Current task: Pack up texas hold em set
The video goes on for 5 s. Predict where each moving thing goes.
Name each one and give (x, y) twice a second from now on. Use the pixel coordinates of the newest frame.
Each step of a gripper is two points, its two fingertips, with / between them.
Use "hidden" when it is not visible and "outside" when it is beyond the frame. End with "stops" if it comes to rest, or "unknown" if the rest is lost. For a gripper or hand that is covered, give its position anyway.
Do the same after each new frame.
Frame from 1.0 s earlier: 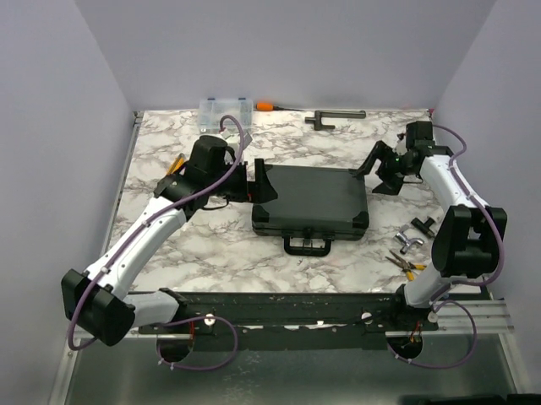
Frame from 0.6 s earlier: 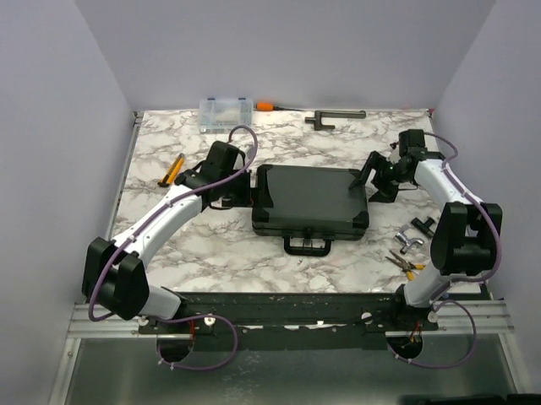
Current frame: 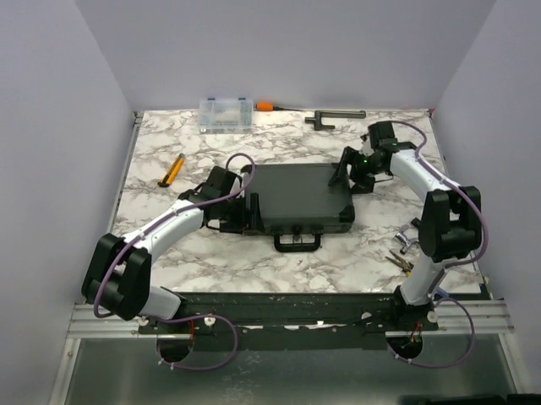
dark grey poker case: (298, 200) (260, 198) (247, 197) stops
robot's left gripper: (244, 230)/(264, 229) (233, 249)/(253, 247) (233, 217)/(253, 216) (237, 203)/(246, 202) (237, 204)/(237, 204) (237, 211)/(237, 211) (232, 212)/(232, 212) stops
robot's right gripper: (329, 185)/(347, 193) (284, 179)/(301, 182) (277, 167)/(298, 169) (294, 189)/(309, 194) (297, 230)/(301, 234) (280, 249)/(280, 249) (267, 255)/(267, 255) (262, 250)/(262, 250) (260, 244)/(260, 244) (258, 242)/(258, 242) (258, 241)/(258, 241)

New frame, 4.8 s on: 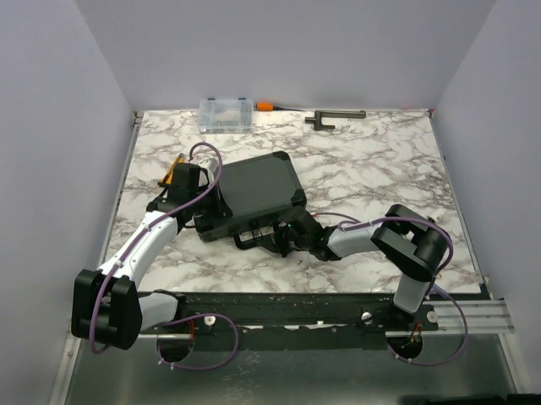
robot's left gripper: (231, 212)/(231, 212) (231, 213)/(231, 213) (231, 213)/(231, 213) (231, 213)/(231, 213) (231, 213)/(231, 213) (231, 213)/(231, 213) (233, 213)/(233, 213) (230, 214)/(230, 214) (222, 219)/(226, 219) (209, 217)/(229, 217) (194, 209)/(222, 209)
robot's right gripper: (258, 241)/(258, 241) (259, 232)/(259, 232) (255, 227)/(255, 227) (255, 228)/(255, 228) (260, 232)/(260, 232) (260, 233)/(260, 233) (250, 235)/(250, 235) (265, 236)/(265, 236) (276, 218)/(286, 230) (282, 196)/(308, 206) (288, 175)/(317, 175)

